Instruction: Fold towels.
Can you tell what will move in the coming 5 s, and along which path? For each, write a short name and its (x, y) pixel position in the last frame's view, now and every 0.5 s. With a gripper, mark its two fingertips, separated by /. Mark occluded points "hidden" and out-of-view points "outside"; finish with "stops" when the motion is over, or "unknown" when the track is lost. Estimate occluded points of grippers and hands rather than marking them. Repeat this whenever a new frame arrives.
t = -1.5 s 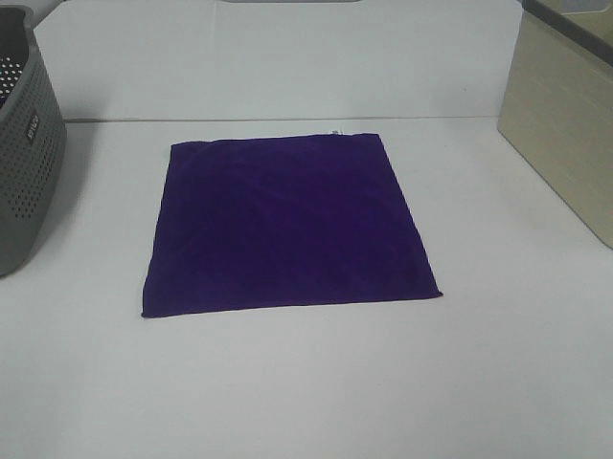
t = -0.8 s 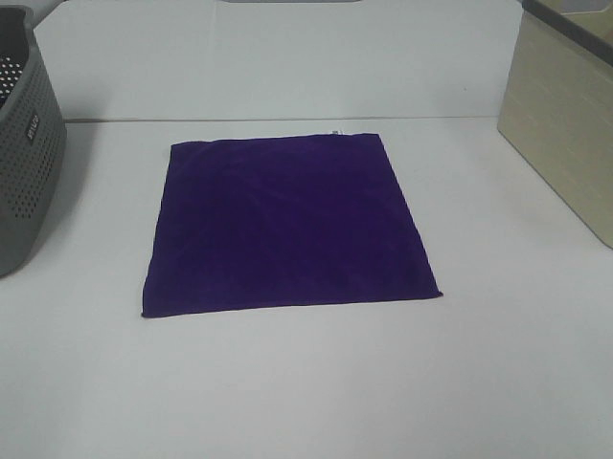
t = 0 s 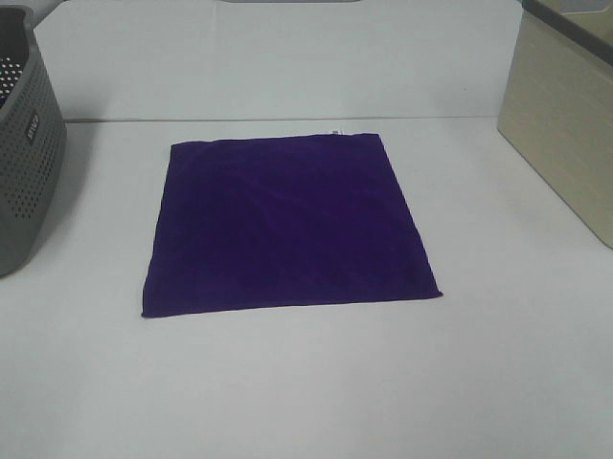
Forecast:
left gripper: outside outside outside outside outside outside outside outside outside (152, 261)/(79, 280) (143, 239)/(84, 276)
right gripper: outside outside outside outside outside outside outside (494, 22)/(531, 61) (483, 89)/(526, 131) (471, 156)/(518, 200) (437, 206)/(481, 249)

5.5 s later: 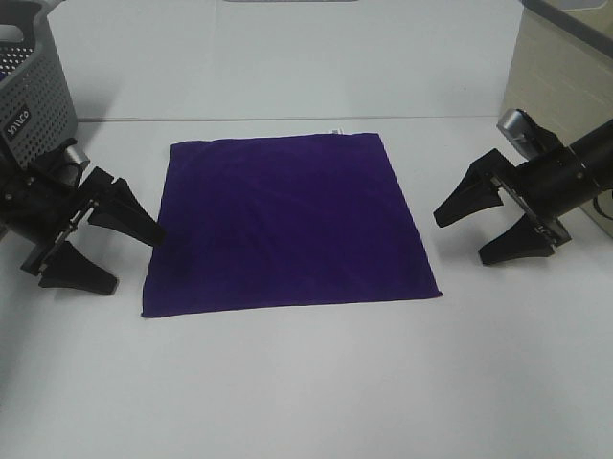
purple towel: (288, 226) (288, 226) (288, 226) (288, 226) (289, 225) (293, 222) (284, 223) (275, 221) (277, 197) (281, 176) (277, 175)
left gripper: (161, 239)/(114, 288) (161, 239)/(115, 289) (161, 240)/(113, 291) (174, 249)/(123, 291) (196, 255)/(147, 289) (238, 285)/(225, 285) (214, 293)/(203, 294) (191, 294)/(182, 295) (194, 223)/(185, 225) (202, 162)/(194, 164) (204, 156)/(192, 157)
right gripper: (438, 221)/(482, 258) (437, 221)/(481, 258) (439, 220)/(484, 254) (439, 220)/(483, 255) (419, 233)/(458, 267) (385, 279)/(396, 283) (386, 260)/(396, 263) (387, 237)/(396, 240) (373, 177)/(382, 180) (357, 126)/(366, 128) (354, 138)/(368, 140)

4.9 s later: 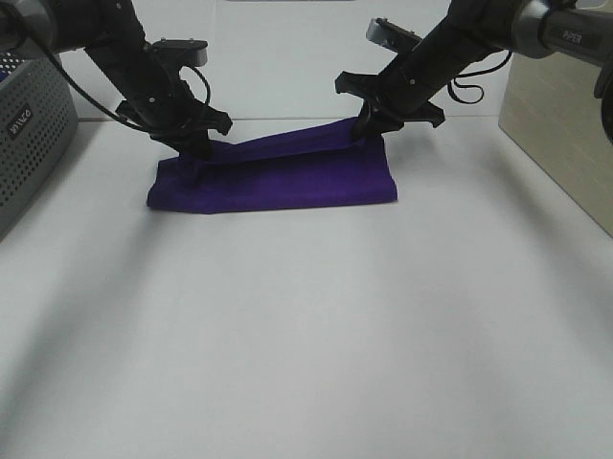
purple towel: (278, 174) (272, 180) (266, 182) (265, 183) (265, 183) (269, 182) (278, 179) (287, 177) (312, 177) (335, 179) (335, 179)
left gripper: (207, 155)/(199, 157) (185, 165)/(146, 161) (185, 153)/(133, 152) (176, 146)/(125, 157) (187, 160)/(135, 174) (208, 166)/(162, 179) (233, 159)/(203, 168) (259, 152)/(244, 157) (324, 142)/(294, 150) (383, 129)/(333, 145) (263, 104)/(209, 107)
right gripper: (355, 136)/(365, 137) (347, 151)/(386, 157) (345, 122)/(394, 131) (346, 115)/(397, 125) (348, 94)/(401, 105) (351, 71)/(405, 84) (353, 51)/(409, 65) (356, 31)/(413, 46) outside outside outside

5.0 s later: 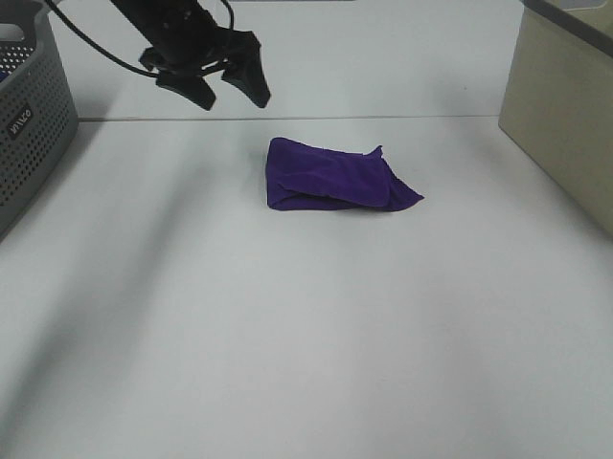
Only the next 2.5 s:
left gripper: (263, 104)/(209, 107) (158, 24)/(81, 15) outside outside outside outside

